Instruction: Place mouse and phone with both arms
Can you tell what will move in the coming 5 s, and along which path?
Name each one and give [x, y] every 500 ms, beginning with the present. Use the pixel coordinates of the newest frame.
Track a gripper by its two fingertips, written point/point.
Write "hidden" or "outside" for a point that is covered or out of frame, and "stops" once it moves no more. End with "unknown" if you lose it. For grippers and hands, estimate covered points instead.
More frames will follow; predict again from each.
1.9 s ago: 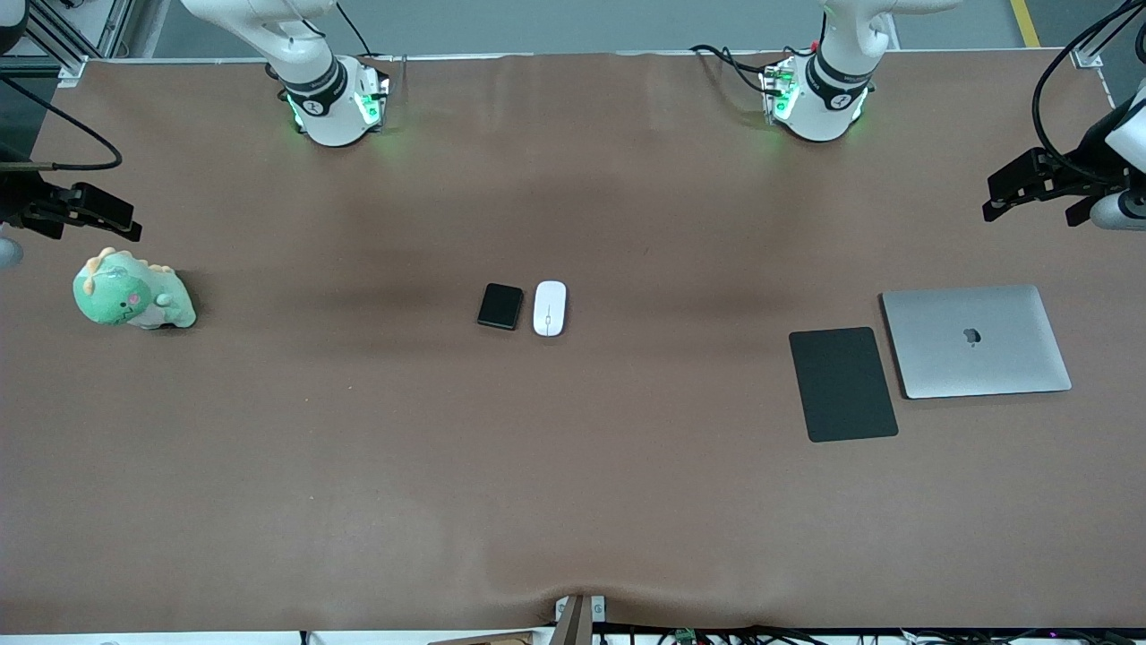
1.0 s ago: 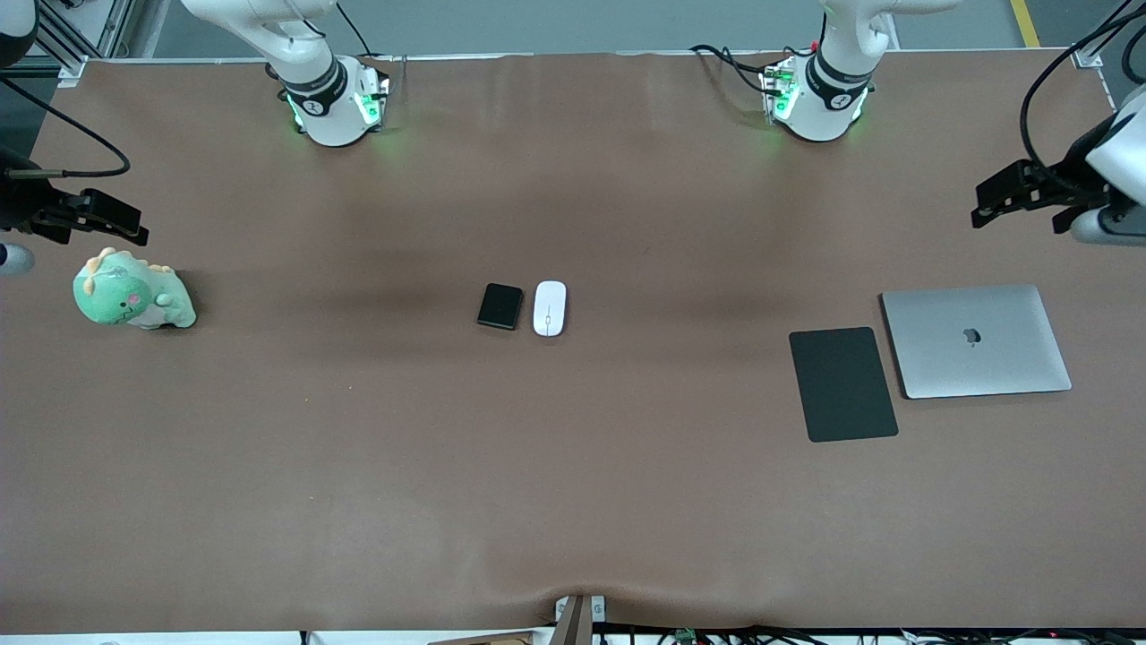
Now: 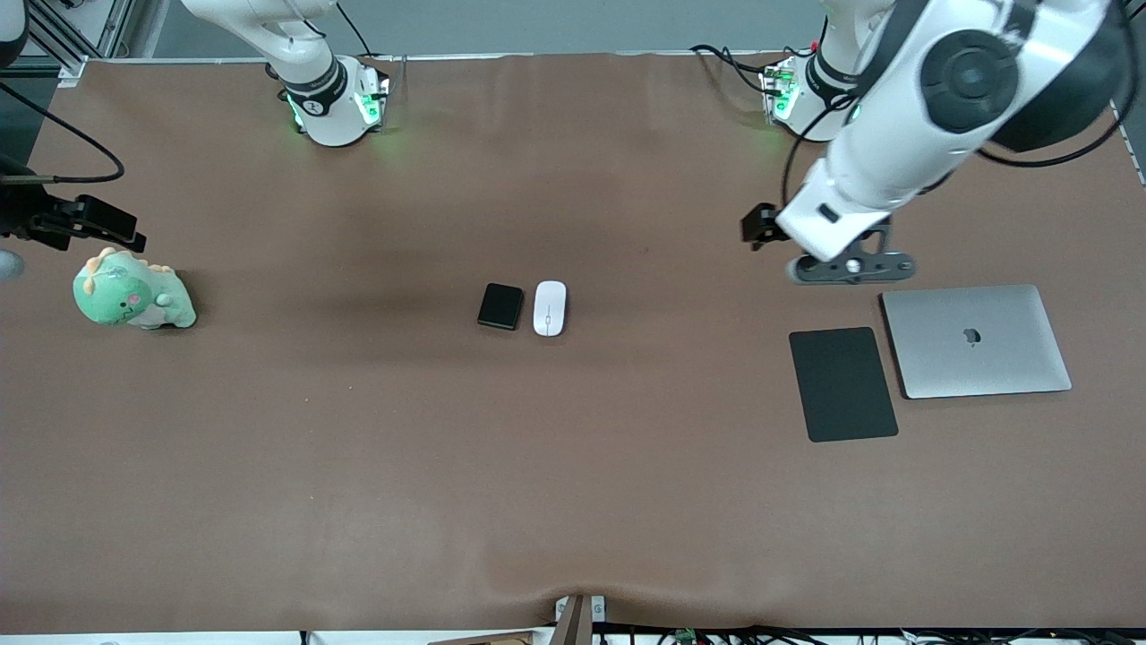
robot's left gripper: [756, 244]/[821, 243] [658, 257]/[717, 256] [616, 253]/[672, 250] [575, 254]/[630, 257] [519, 265]/[571, 271] [517, 284]/[565, 289] [516, 306]/[563, 304] [521, 313]/[567, 312] [522, 315]/[567, 315] [525, 316]/[569, 316] [532, 322]/[560, 322]
robot's right gripper: [71, 244]/[141, 246] [74, 252]/[143, 255] [86, 275]/[153, 278] [116, 304]/[178, 307] [165, 338]/[223, 339] [196, 349]/[250, 350] [248, 362]/[298, 361] [282, 358]/[332, 360] [308, 351]/[355, 354] [331, 345]/[377, 348] [361, 336]/[406, 340]

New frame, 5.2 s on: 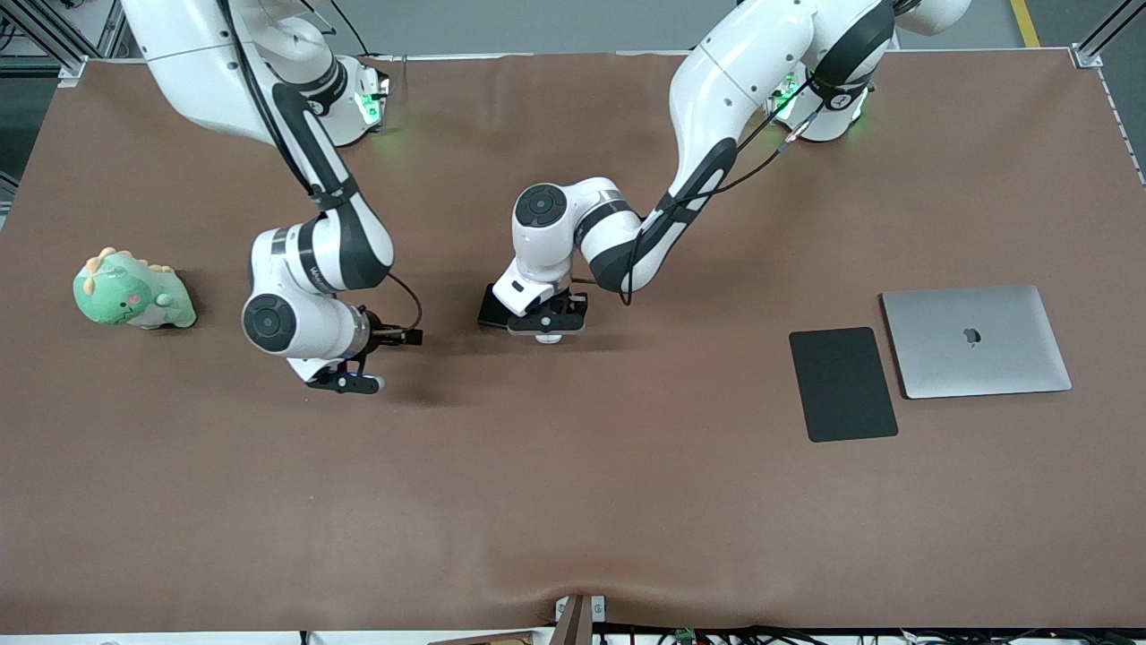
white computer mouse: [550, 314] [574, 328] hidden hidden [825, 385] [830, 394] [838, 402] stops
small black phone: [500, 306] [500, 306] [500, 306] [500, 307] [500, 308] [488, 312] [459, 319] [396, 326] [330, 329] [283, 322] [271, 316]
robot's left gripper: [532, 325]/[560, 325] [552, 338]/[583, 334] [652, 374]/[685, 366] [743, 399]/[776, 391] [798, 405]/[832, 403] [816, 414]/[849, 416] [821, 417]/[852, 421] [826, 417]/[856, 421] [824, 415]/[853, 419] [817, 413]/[860, 420] [822, 421]/[873, 429]
robot's right gripper: [371, 333]/[416, 337] [409, 319]/[454, 325] [454, 304]/[495, 312] [478, 298]/[518, 307] [484, 302]/[522, 311] [480, 301]/[514, 311] [448, 314]/[482, 324] [385, 323]/[420, 330] [317, 328]/[353, 330] [259, 320]/[295, 318] [258, 314]/[293, 313]

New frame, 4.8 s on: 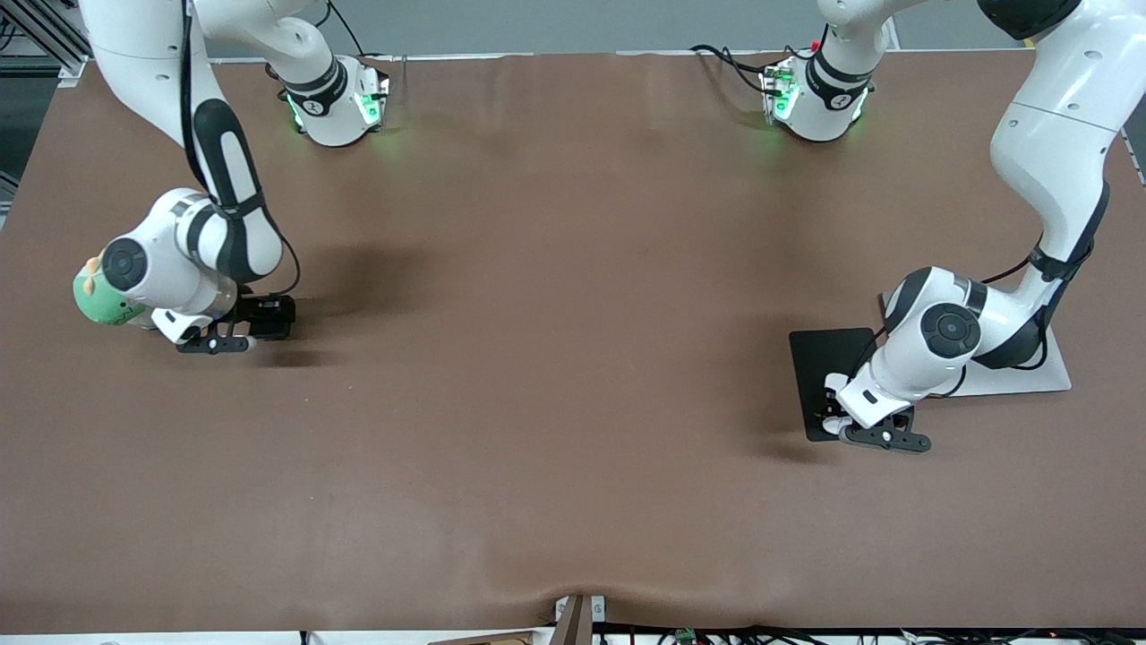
robot's left gripper: [821, 420]/[871, 428] [819, 413]/[872, 422] [838, 398]/[895, 403] [895, 358]/[959, 363] [931, 277]/[1003, 279] [955, 211]/[1029, 212] [966, 203]/[1042, 204] [971, 203]/[1047, 208] [973, 219]/[1050, 224] [967, 228]/[1043, 233] [966, 230]/[1041, 235]
robot's right gripper: [256, 317]/[291, 316] [256, 313]/[292, 312] [250, 324]/[294, 322] [225, 356]/[271, 350] [199, 374]/[249, 366] [133, 385]/[194, 373] [81, 383]/[147, 371] [40, 302]/[112, 283] [49, 240]/[119, 227] [80, 229]/[151, 218] [124, 200]/[189, 185]

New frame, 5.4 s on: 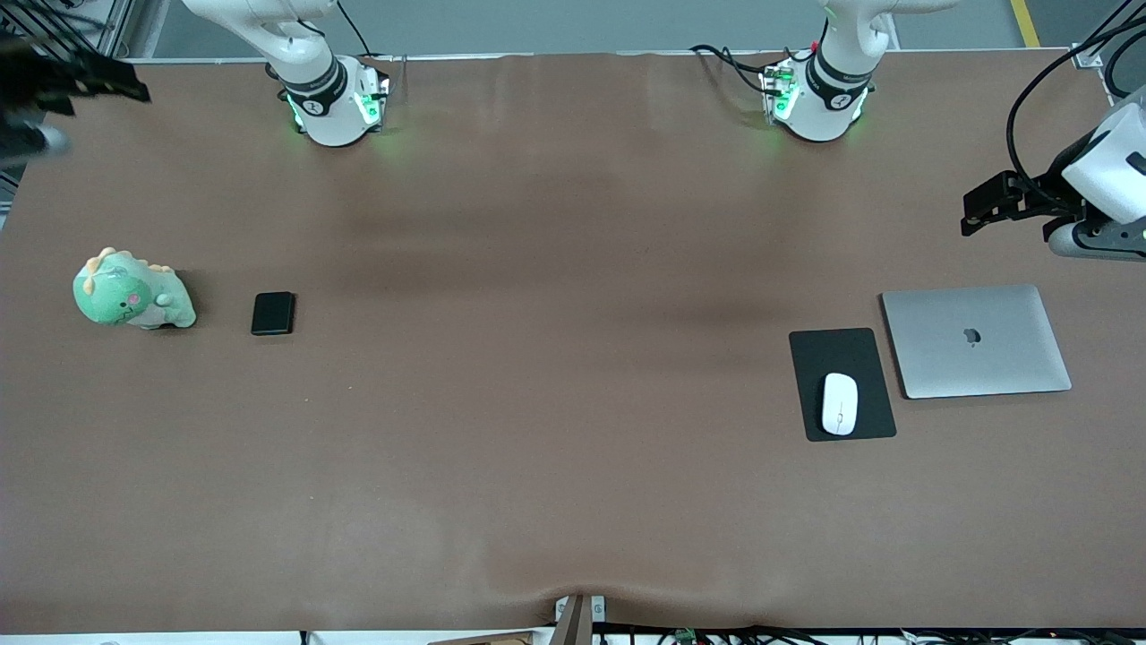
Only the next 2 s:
robot's right gripper: [81, 110]/[150, 97] [66, 235]/[140, 225] [15, 265]/[94, 260] [34, 221]/[109, 216] [13, 209]/[92, 204]

